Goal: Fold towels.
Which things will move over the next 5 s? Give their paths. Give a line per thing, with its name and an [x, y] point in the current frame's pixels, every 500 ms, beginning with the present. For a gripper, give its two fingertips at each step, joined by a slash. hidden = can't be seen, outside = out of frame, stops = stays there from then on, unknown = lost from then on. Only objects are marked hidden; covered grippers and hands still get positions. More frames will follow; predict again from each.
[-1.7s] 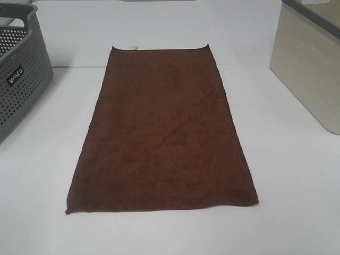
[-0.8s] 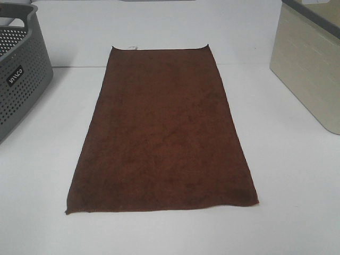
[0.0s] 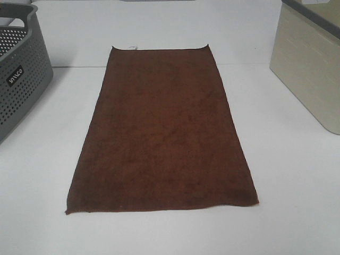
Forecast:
left gripper: outside outside outside outside outside outside outside [71, 165]/[45, 183] [82, 169]/[63, 182] [93, 173]/[82, 182] [104, 176]/[102, 181]
right gripper: outside outside outside outside outside outside outside [256, 176]/[292, 189] [246, 177]/[272, 187] [235, 178]/[251, 185] [225, 179]/[229, 183]

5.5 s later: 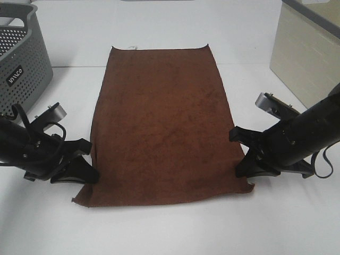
brown towel: [162, 131] [162, 148] [161, 137] [160, 124] [159, 113] [160, 102] [159, 91] [158, 91] [158, 95] stops
left gripper: [99, 175]/[97, 180] [82, 190]/[79, 196] [88, 158]/[86, 163] [96, 123]/[94, 128] [107, 88]/[105, 91] [117, 61]/[114, 64] [114, 51]/[111, 54] [112, 54]/[108, 58] [119, 54]/[95, 59] [116, 71]/[89, 82] [110, 86]/[81, 99]
right gripper: [236, 171]/[239, 175] [252, 204]/[254, 209] [244, 164]/[246, 168] [234, 118]/[236, 122] [222, 84]/[225, 87] [215, 65]/[217, 68] [213, 58]/[216, 60] [210, 61]/[213, 64] [202, 57]/[221, 64] [205, 70]/[228, 78] [211, 85]/[235, 94]

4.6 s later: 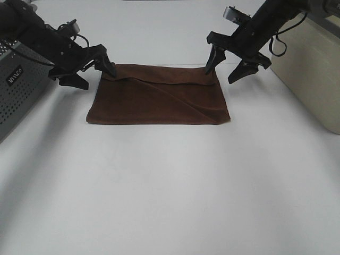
brown towel: [158, 96] [158, 96] [158, 96] [158, 96] [158, 96] [153, 99] [149, 114] [147, 123] [152, 109] [151, 112] [151, 112]
left gripper: [115, 75]/[88, 87] [109, 88]/[80, 101] [105, 96]/[75, 109] [114, 100]/[86, 111] [109, 110]/[102, 112] [93, 112]/[90, 113] [82, 124]/[79, 125] [78, 126]/[74, 127] [93, 97]/[90, 98] [94, 101]/[89, 103] [101, 102]/[84, 106]
right gripper: [206, 73]/[229, 82] [212, 87]/[237, 96] [213, 96]/[238, 105] [208, 108]/[231, 116] [211, 112]/[216, 114] [216, 107]/[219, 108] [217, 123]/[220, 123] [217, 126]/[220, 126] [215, 96]/[218, 97] [213, 108]/[218, 109] [209, 105]/[225, 110]

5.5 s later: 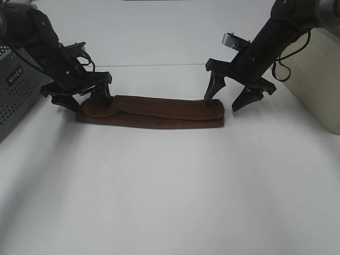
brown towel: [150, 112] [145, 111] [134, 98] [140, 101] [149, 105] [151, 105] stops
left gripper: [108, 103]/[79, 110] [95, 101]/[92, 102] [101, 62]/[97, 63] [134, 67]/[130, 68] [178, 63]/[163, 72] [158, 25]/[137, 37] [117, 9]/[97, 19] [111, 1]/[91, 8] outside outside outside
right gripper: [206, 101]/[234, 110] [205, 100]/[234, 109] [207, 94]/[235, 103] [210, 78]/[239, 88] [208, 68]/[238, 80] [168, 52]/[194, 71] [137, 72]/[156, 94] [141, 91]/[160, 111] [183, 70]/[209, 84] [233, 40]/[269, 47] [293, 39]/[339, 43]

